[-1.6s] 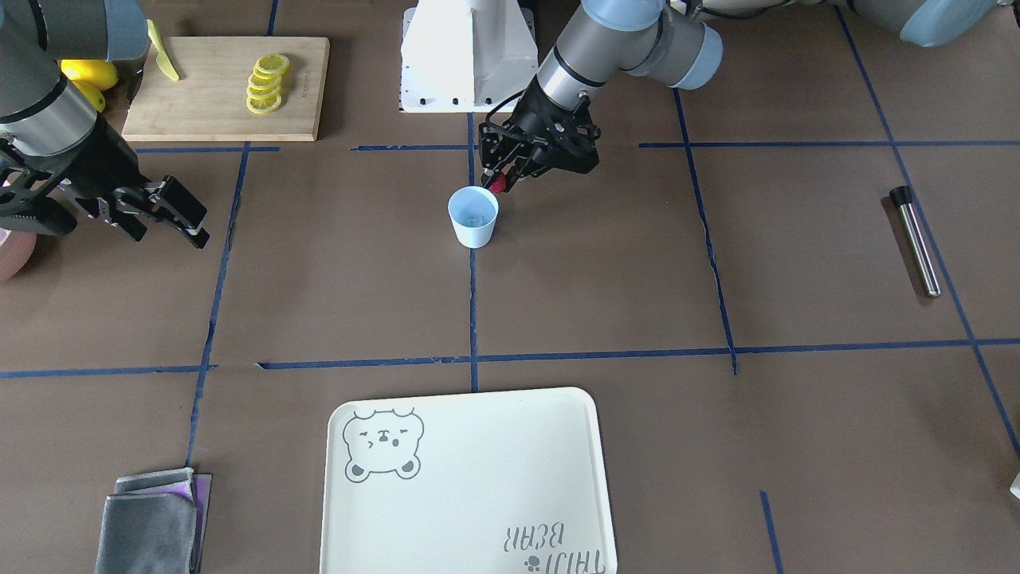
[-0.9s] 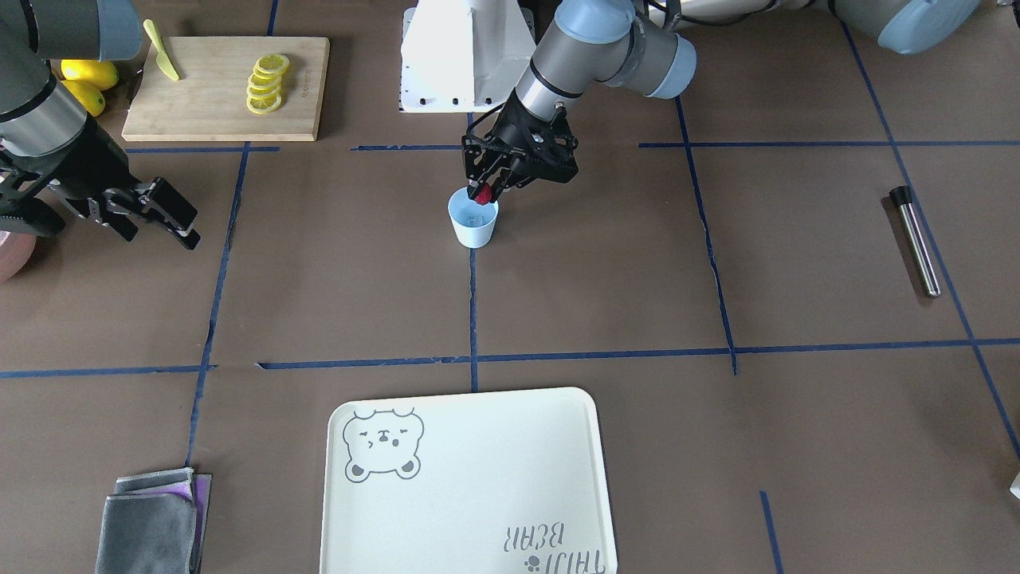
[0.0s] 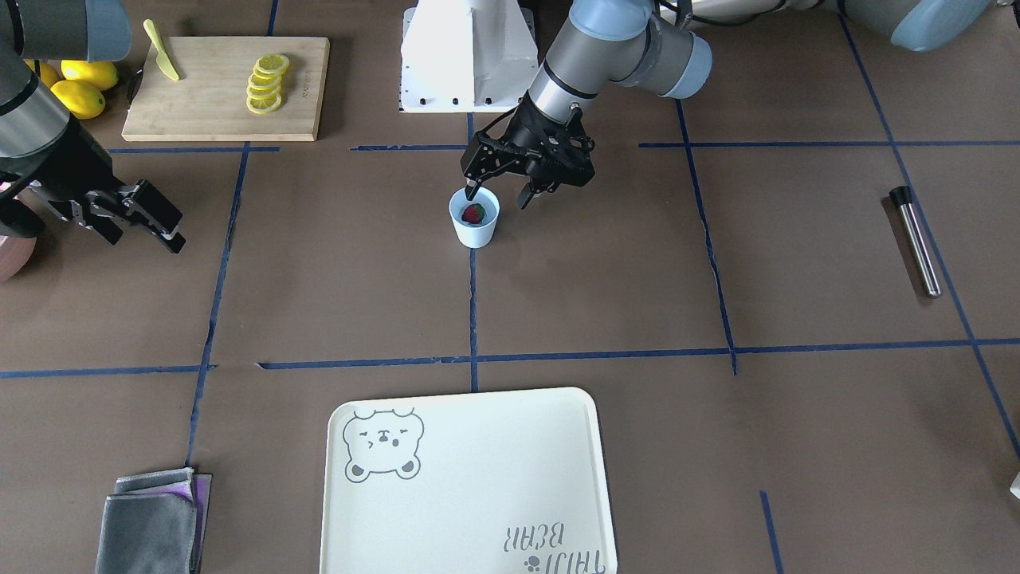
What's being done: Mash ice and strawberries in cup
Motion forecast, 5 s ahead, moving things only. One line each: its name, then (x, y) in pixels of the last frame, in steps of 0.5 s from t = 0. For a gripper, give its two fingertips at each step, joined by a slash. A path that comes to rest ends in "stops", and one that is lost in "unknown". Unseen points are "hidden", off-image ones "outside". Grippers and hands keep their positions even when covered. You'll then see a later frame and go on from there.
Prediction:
steel muddler with black tip: (915, 241) (915, 241) (915, 241) (915, 241) (915, 241) (915, 241) (915, 241) (915, 241) (912, 241) (874, 239) (836, 236)
robot's left gripper: (515, 206)/(467, 197) (601, 222)/(554, 213) (783, 233)/(735, 224) (940, 229)/(889, 222) (965, 243)/(916, 242) (961, 257)/(915, 258) (957, 263)/(911, 264) (945, 265)/(900, 266) (941, 266)/(902, 267) (925, 268)/(909, 269) (861, 272)/(846, 268)
robot's right gripper: (182, 250)/(122, 242) (133, 249)/(71, 244) (54, 258)/outside (16, 266)/outside stops

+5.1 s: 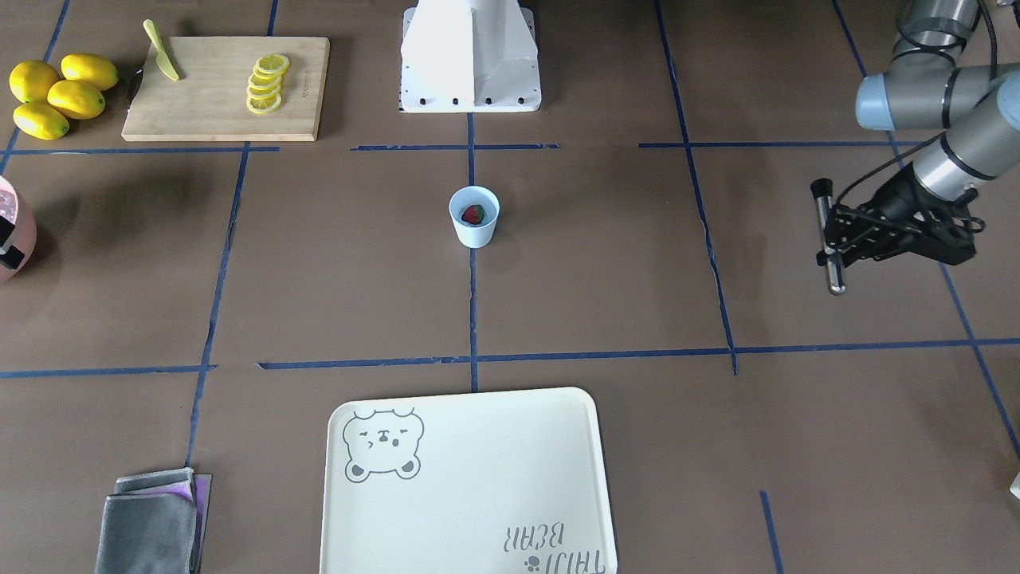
steel muddler with black tip: (829, 236) (653, 193) (518, 162) (477, 161) (460, 164) (460, 169) (461, 177) (463, 184) (466, 190) (470, 195) (520, 208)
robot's left gripper: (831, 267)/(816, 262) (618, 214)/(605, 200) (478, 181)/(465, 165) (448, 166)/(434, 151) (447, 165)/(434, 150) (450, 178)/(438, 165) (455, 192)/(443, 179) (453, 190)/(442, 177) (441, 179)/(429, 166) (450, 191)/(435, 178) (500, 248)/(483, 236)

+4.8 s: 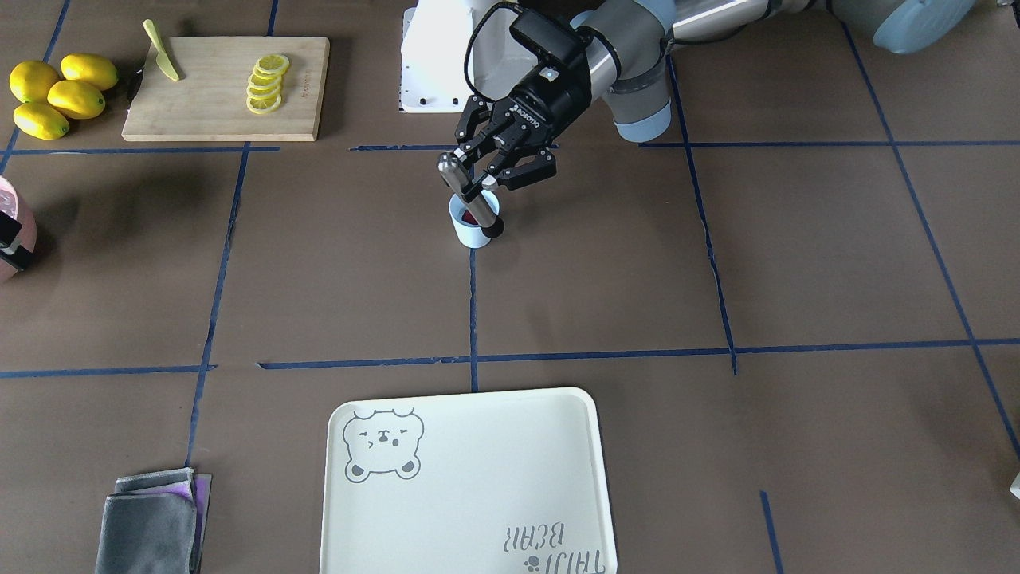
steel muddler with black tip: (472, 198) (606, 225) (741, 253) (857, 273) (882, 255) (907, 236) stops
robot's left gripper: (474, 220)/(458, 207) (568, 294)/(551, 285) (744, 339)/(724, 331) (878, 298)/(860, 295) (920, 265)/(903, 266) (926, 263)/(909, 264) (926, 265)/(909, 266) (926, 266)/(910, 267) (926, 266)/(909, 267) (927, 266)/(909, 267) (939, 263)/(898, 266)

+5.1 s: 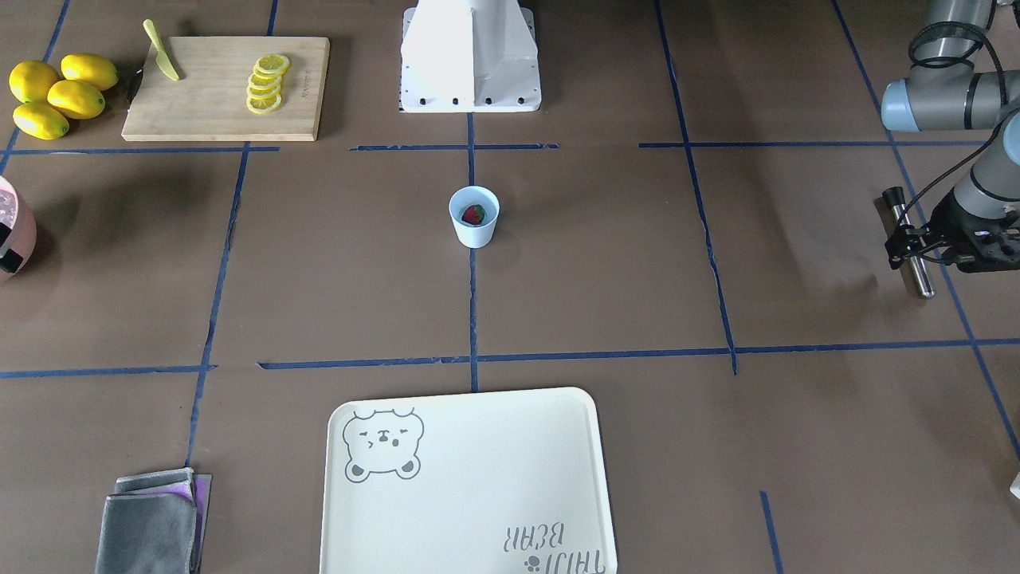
robot's left gripper: (941, 262)/(895, 265) (977, 251)/(920, 250) outside outside outside outside outside outside/(1013, 114) outside/(1018, 130) outside outside
robot's right gripper: (17, 269)/outside outside outside outside outside outside outside outside outside outside outside

